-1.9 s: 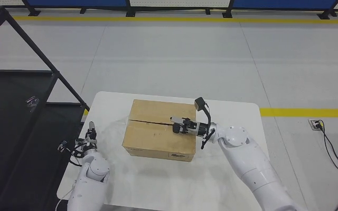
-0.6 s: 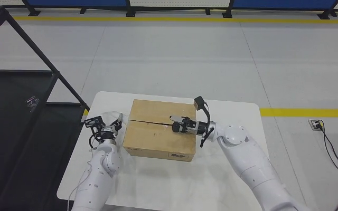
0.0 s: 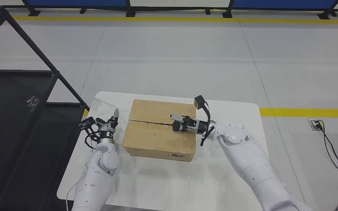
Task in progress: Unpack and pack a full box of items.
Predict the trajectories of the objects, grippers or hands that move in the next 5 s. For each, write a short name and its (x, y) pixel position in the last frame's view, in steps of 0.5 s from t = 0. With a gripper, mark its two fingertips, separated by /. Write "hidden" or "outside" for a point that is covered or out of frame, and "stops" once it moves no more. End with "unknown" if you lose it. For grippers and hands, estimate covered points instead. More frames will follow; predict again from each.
clear tape strip: (109, 108) (109, 114) (107, 118) (107, 118) (107, 118) (108, 118) (104, 111) (86, 107) (87, 103) (87, 100) (93, 100)
robot's left gripper: (98, 120)/(118, 109) (91, 126)/(110, 112) (100, 127)/(109, 112) (119, 127)/(121, 109) (123, 127)/(120, 108) (124, 117)/(123, 111) (115, 111)/(115, 111) (96, 103)/(96, 103) (102, 102)/(102, 102) (105, 97)/(105, 97) (111, 95)/(111, 95)
robot's right gripper: (172, 115)/(174, 124) (172, 115)/(174, 124) (171, 115)/(174, 124) (173, 116)/(175, 125) (172, 116)/(174, 126) (173, 116)/(175, 126) (172, 115)/(174, 125) (172, 114)/(174, 124) (173, 109)/(175, 120) (176, 106)/(174, 113) (155, 121)/(172, 108)

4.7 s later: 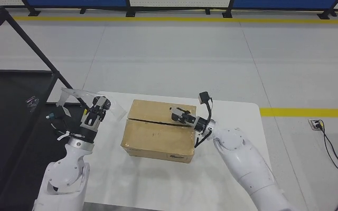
clear tape strip: (88, 99) (96, 100) (107, 100) (119, 101) (124, 101) (124, 101) (124, 100) (131, 102) (143, 104) (147, 105) (152, 103)
robot's left gripper: (105, 97)/(105, 97) (112, 95)/(112, 95) (119, 95)/(119, 95) (133, 98)/(133, 98) (137, 99)/(137, 99) (137, 100)/(137, 100) (136, 102)/(136, 100) (128, 117)/(130, 100) (104, 119)/(100, 102) (91, 125)/(81, 107) (100, 126)/(95, 106)
robot's right gripper: (171, 109)/(173, 113) (156, 118)/(170, 109) (146, 128)/(171, 105) (143, 132)/(172, 108) (143, 121)/(159, 109) (144, 118)/(159, 109) (152, 112)/(153, 112) (158, 106)/(159, 106) (165, 102)/(165, 102) (167, 103)/(167, 103) (163, 101)/(163, 101)

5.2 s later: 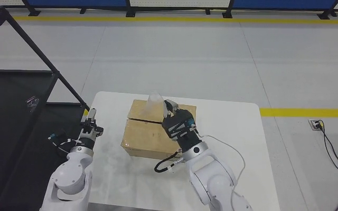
clear tape strip: (154, 102) (140, 103) (131, 108) (121, 116) (123, 117) (128, 115) (133, 114) (143, 107) (142, 108) (141, 112) (142, 122)
robot's left gripper: (97, 129)/(93, 109) (106, 125)/(101, 107) (123, 129)/(117, 110) (134, 135)/(122, 114) (142, 141)/(123, 116) (142, 141)/(122, 117) (138, 125)/(138, 125) (117, 115)/(117, 114) (102, 111)/(102, 111) (99, 114)/(98, 114) (96, 116)/(96, 116)
robot's right gripper: (163, 101)/(164, 101) (147, 105)/(147, 104) (138, 106)/(139, 106) (133, 114)/(133, 114) (135, 119)/(135, 118) (132, 120)/(132, 120) (136, 121)/(136, 121) (169, 103)/(169, 102) (178, 100)/(178, 100) (176, 107)/(176, 107) (177, 110)/(177, 110)

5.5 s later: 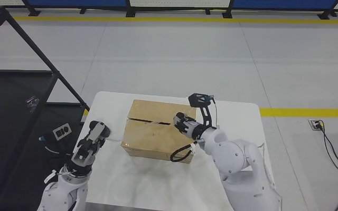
clear tape strip: (143, 131) (143, 133) (143, 126) (145, 116) (147, 115) (157, 112) (171, 104) (179, 91) (173, 86) (162, 85) (160, 81)
robot's left gripper: (103, 122)/(103, 122) (110, 129)/(110, 130) (109, 121)/(104, 134) (107, 119)/(101, 133) (107, 120)/(100, 134) (102, 121)/(95, 134) (95, 120)/(84, 130) (105, 124)/(90, 130) (137, 125)/(124, 130) (160, 128)/(146, 131) (165, 125)/(158, 127)
robot's right gripper: (174, 117)/(174, 117) (174, 122)/(175, 122) (177, 111)/(178, 111) (184, 100)/(184, 100) (192, 92)/(192, 93) (194, 90)/(194, 90) (193, 91)/(193, 91) (197, 79)/(197, 79) (188, 70)/(187, 70) (178, 65)/(178, 65) (178, 62)/(178, 62)

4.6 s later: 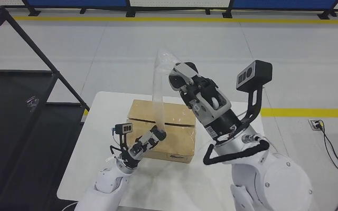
clear tape strip: (160, 84) (160, 80) (159, 86) (157, 99) (155, 107) (153, 113) (150, 117) (151, 119) stops
robot's left gripper: (163, 128)/(149, 132) (161, 125)/(160, 126) (138, 122)/(138, 122) (119, 122)/(119, 122) (119, 122)/(119, 122) (113, 117)/(113, 117) (114, 116)/(114, 116) (116, 115)/(116, 115) (119, 119)/(119, 118) stops
robot's right gripper: (178, 64)/(178, 65) (181, 60)/(181, 61) (202, 75)/(202, 75) (197, 107)/(197, 107) (196, 111)/(196, 112) (189, 121)/(189, 121) (180, 131)/(180, 132) (179, 128)/(179, 128) (185, 123)/(185, 124) (186, 130)/(186, 130) (180, 129)/(180, 129)

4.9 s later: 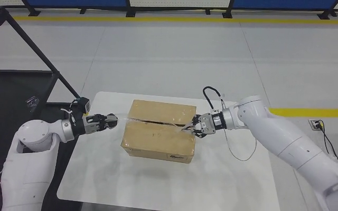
robot's left gripper: (118, 118)/(118, 118) (119, 118)/(119, 118) (117, 115)/(117, 115) (118, 118)/(118, 118) (117, 120)/(117, 119) (116, 126)/(116, 125) (114, 125)/(114, 125) (117, 123)/(117, 123) (121, 123)/(121, 123) (118, 121)/(118, 120) (119, 121)/(119, 121)
robot's right gripper: (181, 129)/(181, 130) (176, 126)/(176, 127) (179, 127)/(179, 127) (177, 130)/(177, 131) (178, 128)/(178, 129) (178, 122)/(178, 123) (184, 117)/(184, 117) (186, 122)/(186, 122) (185, 123)/(185, 123) (186, 126)/(186, 126) (185, 130)/(185, 130)

